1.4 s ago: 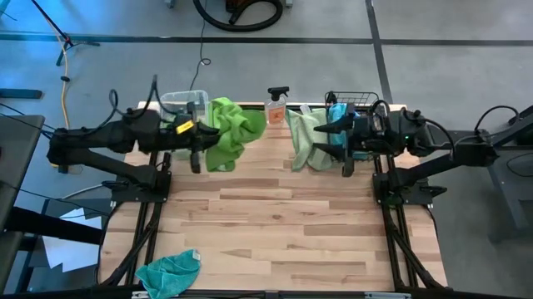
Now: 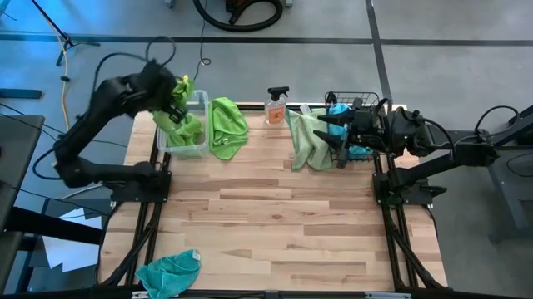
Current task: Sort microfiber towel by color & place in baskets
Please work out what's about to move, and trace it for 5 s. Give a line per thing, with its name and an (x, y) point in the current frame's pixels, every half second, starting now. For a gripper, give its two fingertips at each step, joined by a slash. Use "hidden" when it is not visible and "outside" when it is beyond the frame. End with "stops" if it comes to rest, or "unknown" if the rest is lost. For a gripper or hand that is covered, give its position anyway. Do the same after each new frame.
bright green towel: (178, 117) (180, 120) (181, 123) (183, 126) (183, 128) (185, 129) (187, 131) (189, 131) stops
robot's left gripper: (170, 97)/(170, 97) (175, 106)/(175, 106) (179, 107)/(179, 107) (187, 111)/(187, 111) (190, 117)/(190, 117) (182, 124)/(182, 124) (185, 132)/(185, 132) (191, 131)/(191, 131) (190, 127)/(191, 133) (191, 114)/(194, 125) (194, 98)/(200, 109)
robot's right gripper: (313, 131)/(317, 118) (313, 135)/(317, 122) (313, 136)/(317, 123) (315, 141)/(319, 128) (316, 143)/(320, 132) (316, 143)/(320, 132) (310, 145)/(315, 135) (306, 147)/(311, 137) stops

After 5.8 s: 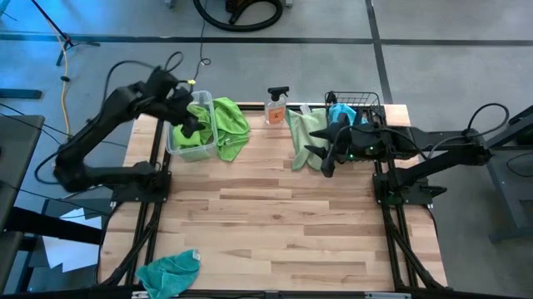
robot's left gripper: (198, 121)/(204, 128) (207, 107)/(211, 117) (239, 133)/(238, 149) (239, 139)/(237, 155) (243, 143)/(241, 159) (224, 198)/(218, 213) (188, 256)/(181, 272) (165, 274)/(168, 290) (164, 271)/(169, 286) (163, 267)/(168, 281) (167, 274)/(168, 277)
robot's right gripper: (305, 146)/(309, 135) (300, 139)/(305, 127) (298, 146)/(300, 134) (298, 145)/(299, 132) (298, 144)/(300, 130) (296, 146)/(298, 134) (302, 158)/(304, 146) stops

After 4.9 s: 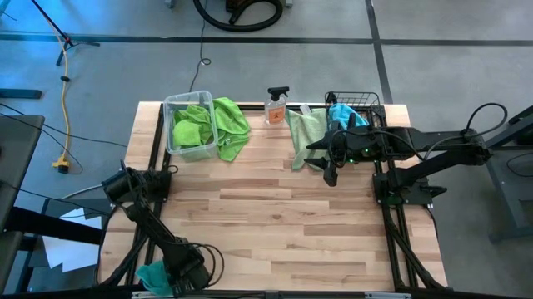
teal towel: (167, 275) (166, 275) (170, 280) (180, 277) (245, 240) (265, 193) (259, 149) (265, 150) (276, 161) stops
robot's left gripper: (166, 271)/(168, 280) (168, 275)/(168, 276) (165, 277)/(165, 277) (173, 271)/(173, 271) (235, 247)/(235, 247) (271, 194)/(271, 194) (246, 147)/(246, 147) (254, 149)/(254, 149) (268, 162)/(268, 162) (276, 165)/(276, 165) (278, 162)/(278, 162)
robot's right gripper: (304, 160)/(307, 148) (304, 160)/(307, 148) (304, 160)/(307, 148) (304, 160)/(307, 148) (305, 160)/(307, 149) (305, 162)/(307, 151) (297, 155)/(299, 143) (292, 149)/(294, 137) (295, 161)/(298, 141) (286, 170)/(289, 151) (275, 173)/(277, 154)

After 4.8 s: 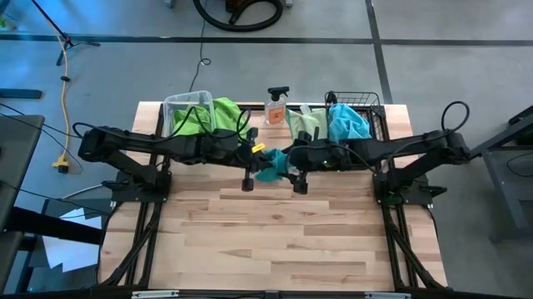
teal towel: (275, 164) (274, 161) (274, 162) (275, 164) (282, 164) (303, 161) (324, 155) (343, 131) (351, 101) (358, 101) (354, 115)
robot's left gripper: (277, 164)/(277, 164) (281, 158)/(281, 158) (281, 157)/(281, 158) (281, 155)/(281, 162) (279, 152)/(279, 166) (244, 149)/(244, 162) (228, 139)/(231, 151) (230, 139)/(233, 151) (230, 138)/(233, 150) (228, 131)/(232, 144) (227, 130)/(232, 143)
robot's right gripper: (277, 173)/(280, 153) (274, 172)/(277, 153) (276, 164)/(276, 163) (276, 166)/(276, 165) (277, 166)/(277, 165) (285, 165)/(285, 165) (326, 160)/(326, 159) (341, 139)/(341, 139) (353, 92)/(353, 92) (362, 109)/(362, 109) (351, 124)/(351, 124)

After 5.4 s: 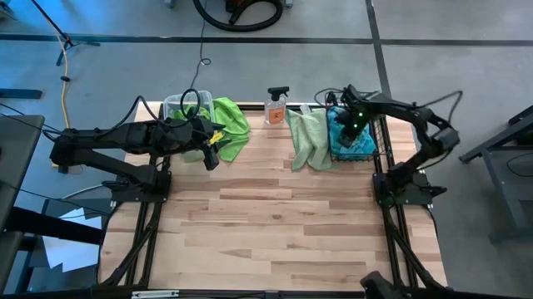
robot's left gripper: (226, 127)/(231, 139) (226, 127)/(231, 139) (225, 128)/(230, 140) (225, 129)/(230, 141) (227, 133)/(231, 146) (236, 129)/(239, 142) (242, 119)/(242, 133) (242, 106)/(243, 118) (241, 105)/(243, 119) (240, 111)/(242, 124) (239, 109)/(242, 122)
robot's right gripper: (345, 140)/(345, 140) (344, 143)/(346, 140) (345, 145)/(351, 136) (347, 135)/(354, 125) (340, 110)/(350, 102) (315, 109)/(319, 98) (295, 127)/(297, 110) (282, 132)/(284, 114) (284, 118)/(295, 107) (294, 130)/(304, 120) (301, 139)/(308, 127)

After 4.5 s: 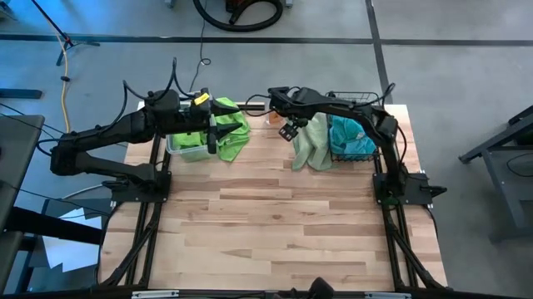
pale green towel: (310, 139) (310, 139) (310, 139) (311, 140) (311, 141) (307, 144) (307, 146) (283, 136) (277, 132) (276, 140) (275, 149)
robot's left gripper: (240, 111)/(242, 124) (239, 109)/(242, 122) (239, 108)/(242, 120) (239, 108)/(242, 120) (228, 104)/(231, 116) (228, 105)/(231, 117) (228, 109)/(231, 122) (232, 109)/(235, 122) (239, 106)/(240, 119) (252, 115)/(252, 132) (269, 138)/(267, 153)
robot's right gripper: (294, 130)/(304, 120) (301, 139)/(308, 127) (309, 147)/(314, 135) (310, 144)/(311, 141) (309, 140)/(309, 140) (309, 132)/(309, 132) (319, 134)/(319, 134) (298, 130)/(298, 130) (291, 124)/(291, 124) (281, 136)/(281, 136) (277, 142)/(277, 142)

